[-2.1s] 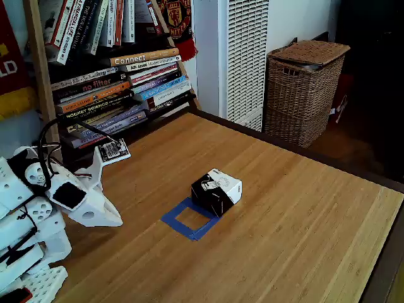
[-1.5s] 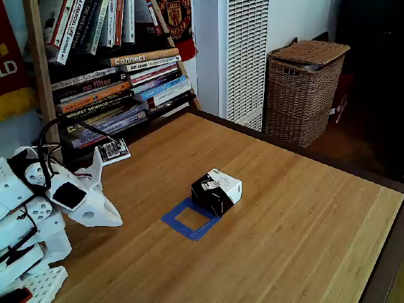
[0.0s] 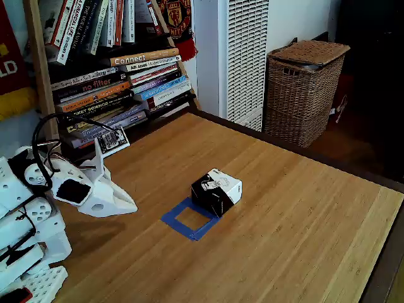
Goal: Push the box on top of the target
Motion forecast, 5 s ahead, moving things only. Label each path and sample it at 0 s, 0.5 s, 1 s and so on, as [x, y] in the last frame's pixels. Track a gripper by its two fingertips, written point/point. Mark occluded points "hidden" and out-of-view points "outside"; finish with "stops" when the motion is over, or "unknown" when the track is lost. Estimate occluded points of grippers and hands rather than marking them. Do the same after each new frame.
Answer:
black and white box: [217, 193] [217, 193] [217, 193] [217, 193] [217, 193] [217, 193] [217, 193] [217, 193] [214, 195] [210, 198] [209, 198]
gripper: [136, 205]/[136, 205] [143, 174]/[143, 174] [176, 125]/[176, 125] [210, 139]/[210, 139] [222, 144]/[222, 144] [234, 149]/[234, 149] [240, 160]/[240, 160] [240, 166]/[240, 166] [232, 178]/[232, 178] [235, 172]/[235, 172] [238, 181]/[238, 181]

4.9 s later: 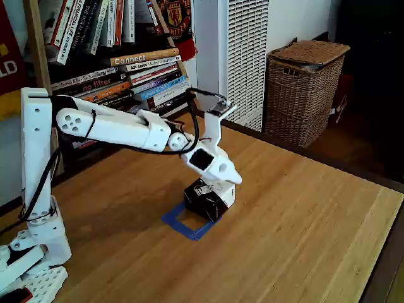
black and white box: [210, 198] [208, 198] [203, 201] [203, 201] [202, 201] [200, 203] [198, 205] [196, 206] [194, 207] [192, 208] [188, 210]
gripper: [238, 180]/[238, 180] [236, 184]/[236, 184] [227, 183]/[227, 183] [222, 180]/[222, 180] [220, 181]/[220, 181] [219, 182]/[219, 182] [217, 184]/[218, 184] [217, 184]/[217, 184] [215, 190]/[215, 190] [214, 191]/[214, 191] [212, 193]/[212, 194]

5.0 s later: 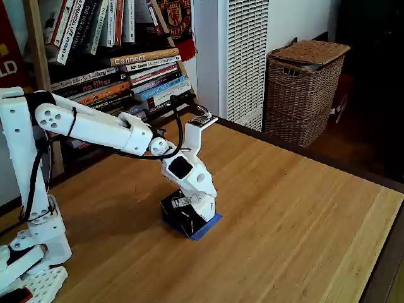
gripper: [212, 193]/[212, 194] [225, 169]/[225, 169] [204, 156]/[204, 156] [167, 161]/[167, 161] [140, 167]/[140, 167] [124, 187]/[124, 187] [124, 210]/[124, 210] [121, 227]/[121, 227] stops

